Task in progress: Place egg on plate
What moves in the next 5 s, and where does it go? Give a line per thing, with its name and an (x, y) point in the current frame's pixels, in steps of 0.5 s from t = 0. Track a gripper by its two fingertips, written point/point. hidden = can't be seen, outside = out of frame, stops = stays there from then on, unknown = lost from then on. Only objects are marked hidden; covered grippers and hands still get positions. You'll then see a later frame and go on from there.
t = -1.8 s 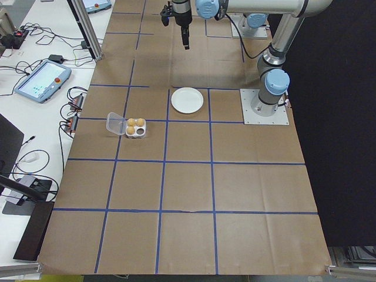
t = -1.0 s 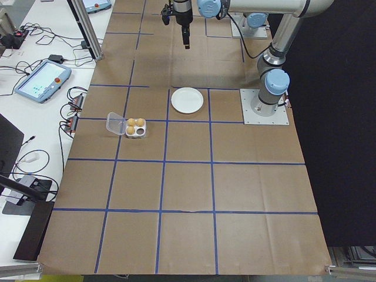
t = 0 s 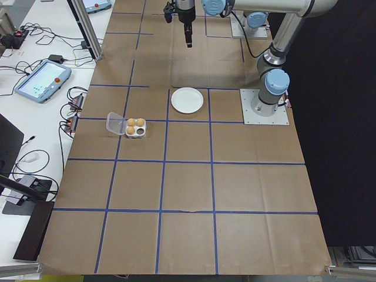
robot's left gripper: (189, 48)/(189, 36) (191, 48)/(190, 36) (184, 74)/(182, 61) (168, 97)/(167, 84) (155, 117)/(155, 104) (145, 127)/(145, 114) (143, 129)/(142, 117) stops

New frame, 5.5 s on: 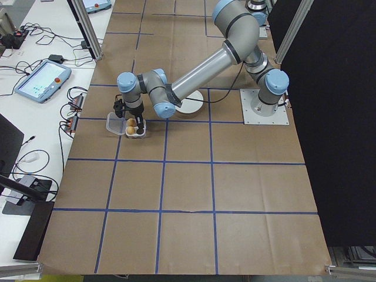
brown egg: (140, 122) (140, 122) (140, 122) (146, 112) (163, 104) (185, 99) (187, 103) (186, 106) (181, 105) (178, 104) (177, 105)
robot's left gripper: (142, 127)/(141, 119) (141, 124)/(141, 121) (141, 122)/(141, 121) (145, 112)/(145, 112) (167, 101)/(167, 100) (187, 100)/(185, 96) (190, 103)/(184, 92) (181, 106)/(176, 94) (157, 113)/(156, 100) (139, 120)/(141, 107) (127, 124)/(136, 111)

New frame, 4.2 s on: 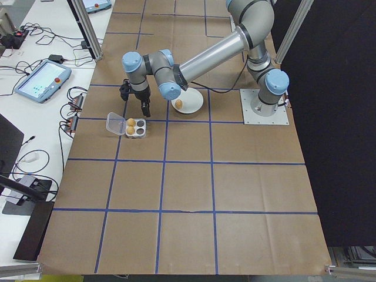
brown egg: (130, 130) (130, 130) (130, 130) (130, 130) (130, 130) (129, 130) (129, 130) (129, 129) (129, 129) (137, 120) (149, 110)
robot's left gripper: (148, 117)/(148, 103) (132, 123)/(138, 110) (125, 125)/(136, 114) (123, 132)/(136, 121) (119, 132)/(133, 124) (120, 133)/(134, 126) (124, 132)/(131, 129) (127, 130)/(128, 130) (128, 129)/(128, 129) (133, 121)/(133, 121) (149, 109)/(149, 109)

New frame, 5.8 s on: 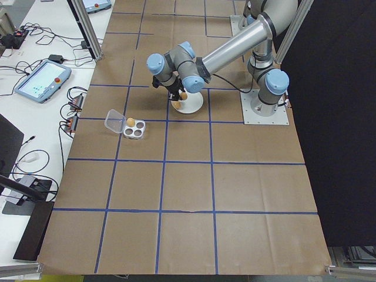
brown egg: (183, 96) (184, 102) (186, 108) (188, 109) stops
robot's left gripper: (182, 97)/(183, 95) (185, 104)/(189, 90) (179, 106)/(183, 92) (160, 111)/(165, 98) (142, 116)/(148, 103) (133, 121)/(140, 108) (127, 125)/(134, 112) (125, 127)/(131, 114) (127, 127)/(132, 117) (129, 126)/(132, 120) (131, 123)/(131, 122)

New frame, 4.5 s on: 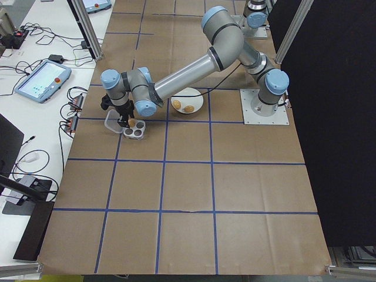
brown egg: (131, 122) (134, 117) (138, 111) (157, 99) (178, 94) (185, 95) (182, 93) stops
robot's left gripper: (129, 126)/(132, 120) (131, 122)/(131, 122) (135, 113)/(135, 113) (156, 97)/(156, 97) (183, 95)/(182, 94) (189, 103)/(186, 90) (188, 101)/(184, 88) (170, 83)/(169, 70) (169, 59)/(171, 47) (171, 53)/(174, 42) (170, 56)/(173, 45)

